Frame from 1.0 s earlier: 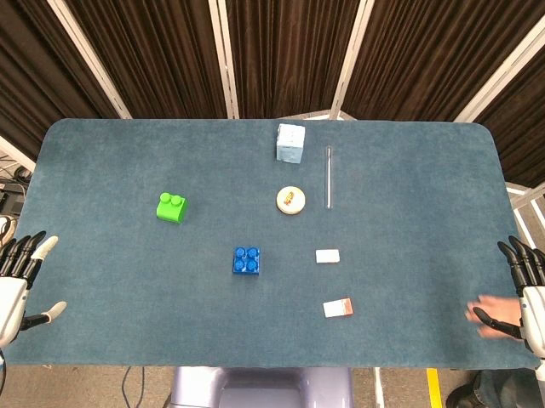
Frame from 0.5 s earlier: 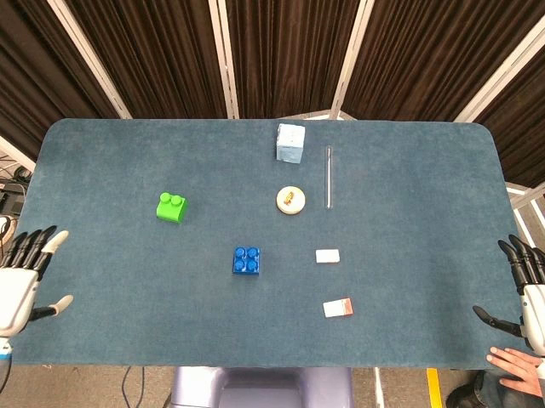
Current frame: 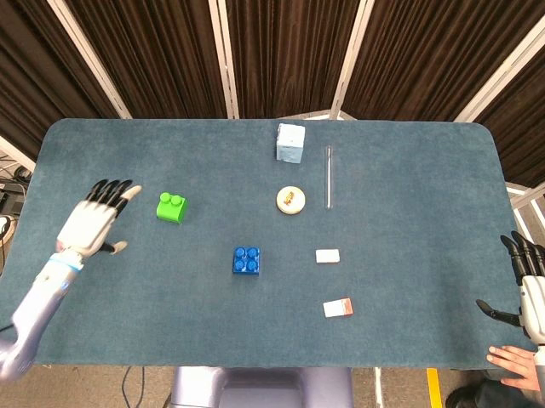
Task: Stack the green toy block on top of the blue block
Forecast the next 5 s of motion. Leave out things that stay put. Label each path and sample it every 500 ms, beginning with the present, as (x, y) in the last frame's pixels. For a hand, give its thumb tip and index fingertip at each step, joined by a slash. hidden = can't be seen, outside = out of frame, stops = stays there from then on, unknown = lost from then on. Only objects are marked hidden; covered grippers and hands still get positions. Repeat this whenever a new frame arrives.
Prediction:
green toy block: (171, 207) (171, 207) (172, 208) (181, 213) (209, 229) (233, 249) (245, 256) (244, 255) (247, 259) stops
left robot hand: (126, 243)/(141, 187) (153, 230)/(171, 179) (167, 226)/(182, 184) (178, 228)/(186, 198) (206, 245)/(215, 214) (229, 265)/(239, 232) (240, 271)/(251, 239) (239, 271)/(250, 239) (242, 275)/(253, 243) (243, 275)/(254, 244) (238, 275)/(262, 224)
right robot hand: (477, 300)/(501, 236) (483, 299)/(509, 236) (484, 300)/(509, 237) (482, 300)/(507, 238) (480, 301)/(504, 238) (485, 301)/(512, 238) (489, 301)/(518, 238) stops

